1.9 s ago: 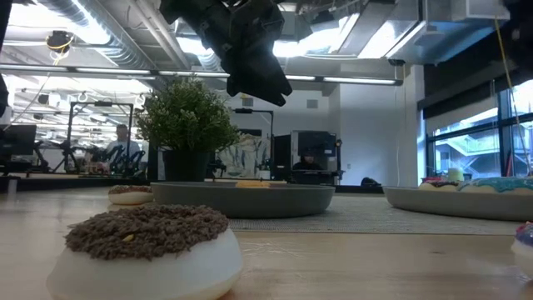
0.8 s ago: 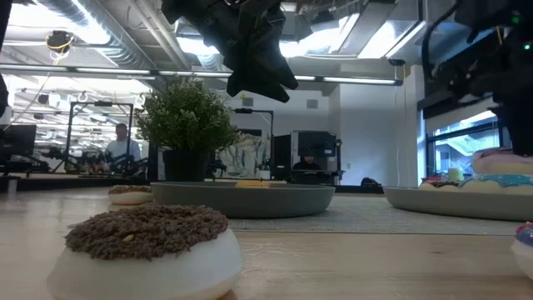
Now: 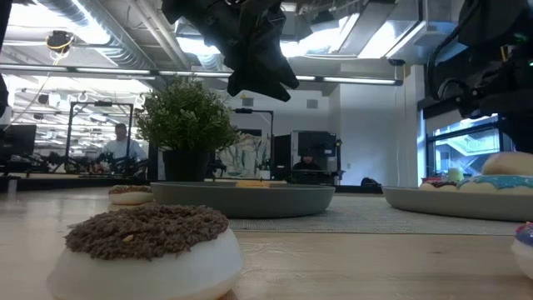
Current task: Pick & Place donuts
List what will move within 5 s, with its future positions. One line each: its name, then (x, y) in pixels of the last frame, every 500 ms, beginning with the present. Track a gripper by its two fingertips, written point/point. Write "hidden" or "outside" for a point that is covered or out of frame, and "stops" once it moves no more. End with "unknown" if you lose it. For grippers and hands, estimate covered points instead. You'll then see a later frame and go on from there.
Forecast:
small chocolate donut with sprinkles: (132, 195) (132, 195) (132, 195) (132, 195) (132, 195) (132, 195) (130, 195) (148, 175) (191, 156) (209, 174) (212, 176)
robot's left gripper: (289, 99)/(296, 88) (282, 106)/(289, 96) (217, 101)/(222, 90) (155, 111)/(168, 105) (120, 154)/(138, 151) (123, 177)/(141, 174) (112, 195)/(129, 194) (117, 192)/(122, 192) (200, 156)/(202, 155) (213, 184)/(216, 183) (205, 188)/(210, 186)
robot's right gripper: outside (511, 145)/(525, 147) (419, 76)/(432, 86) (374, 61)/(383, 73) (364, 62)/(373, 74) stops

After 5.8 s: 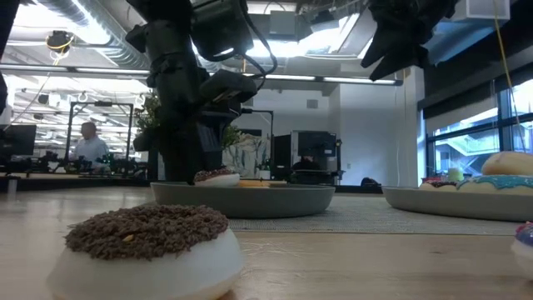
small chocolate donut with sprinkles: (217, 178) (220, 177) (229, 173) (239, 169) (240, 169) (240, 169) (239, 177) (239, 185) stops
robot's left gripper: (200, 190)/(216, 184) (201, 190)/(218, 183) (206, 189)/(234, 176) (213, 187)/(240, 174) (213, 187)/(240, 174) (213, 187)/(240, 174) (213, 187)/(240, 174) (211, 176)/(237, 162) (151, 128)/(158, 103) outside outside
robot's right gripper: (363, 67)/(371, 79) (333, 64)/(333, 82) (325, 79)/(322, 97) (304, 115)/(300, 130) (280, 129)/(278, 139) (252, 142)/(252, 150) (255, 149)/(255, 158) (265, 132)/(266, 143) (337, 113)/(335, 123) (339, 103)/(339, 112) (332, 101)/(333, 110)

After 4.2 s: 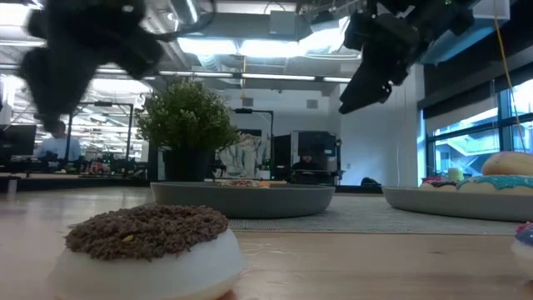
large mint-green frosted donut: hidden hidden hidden (23, 177) (149, 102) (256, 29) (281, 6) (284, 0) stops
robot's left gripper: (51, 132)/(67, 115) outside outside outside (156, 113)/(166, 108) (255, 45)/(263, 39) (277, 11)/(283, 3) outside stops
robot's right gripper: (342, 102)/(341, 113) (338, 104)/(338, 113) (332, 101)/(333, 110) (331, 95)/(332, 107) (320, 66)/(319, 85) (304, 35)/(311, 47) outside/(308, 9) outside outside outside outside

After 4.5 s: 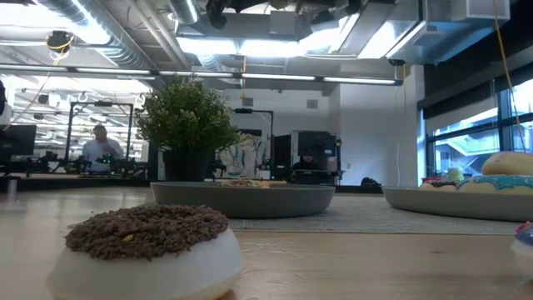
large mint-green frosted donut: (281, 0) (282, 0) (283, 0) (325, 21) (394, 56) (434, 99) (431, 148) (431, 172) (431, 176) stops
robot's left gripper: outside outside (271, 2)/outside (265, 5)/outside (267, 14)/outside (276, 16)/outside (276, 12)/outside (276, 13)/outside (275, 16)/outside (264, 42)/(274, 18) (250, 66)/(256, 44)
robot's right gripper: outside outside outside outside (416, 69)/(416, 70) (448, 91)/(449, 93) (446, 135)/(447, 137) (443, 156)/(445, 160) (441, 149)/(446, 159) (386, 112)/(389, 122) (333, 34)/(329, 50)

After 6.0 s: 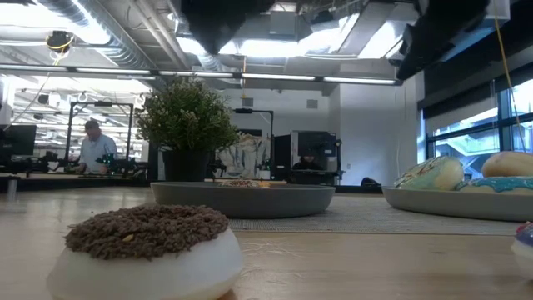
small white donut with chocolate crumbs: (147, 256) (147, 256) (147, 256) (147, 256) (145, 258) (139, 164) (184, 135) (215, 144) (217, 154) (219, 164) (221, 175)
robot's left gripper: (271, 6)/outside (229, 153)/(193, 124) (207, 184)/(167, 168) (212, 186)/(175, 172) (205, 238)/(161, 242) (179, 238)/(164, 238) (199, 138)/(198, 136) (207, 153)/(208, 153) (215, 152)/(218, 151) (214, 172)/(219, 172) (209, 183)/(222, 183)
robot's right gripper: (406, 66)/(399, 79) (418, 65)/(409, 78) (413, 66)/(406, 78) (410, 67)/(403, 79) (408, 72)/(402, 82) stops

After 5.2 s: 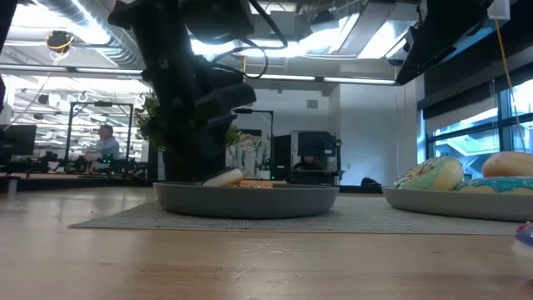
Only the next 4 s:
small white donut with chocolate crumbs: (222, 179) (219, 183) (217, 187) stops
small purple-frosted donut: (530, 249) (530, 249) (530, 249) (530, 249) (531, 248) (487, 203) (367, 124) (296, 157) (289, 175)
robot's left gripper: (207, 180)/(221, 181) (203, 177)/(216, 178) (223, 115)/(237, 108) (251, 26)/outside (247, 21)/outside (244, 24)/outside (243, 24)/outside (243, 15)/outside outside
robot's right gripper: (407, 73)/(401, 83) (407, 73)/(402, 83) (407, 44)/(398, 60) outside/(490, 108) outside/(525, 218) outside (347, 126)/(344, 130) (293, 150)/(294, 152) (290, 176)/(292, 177)

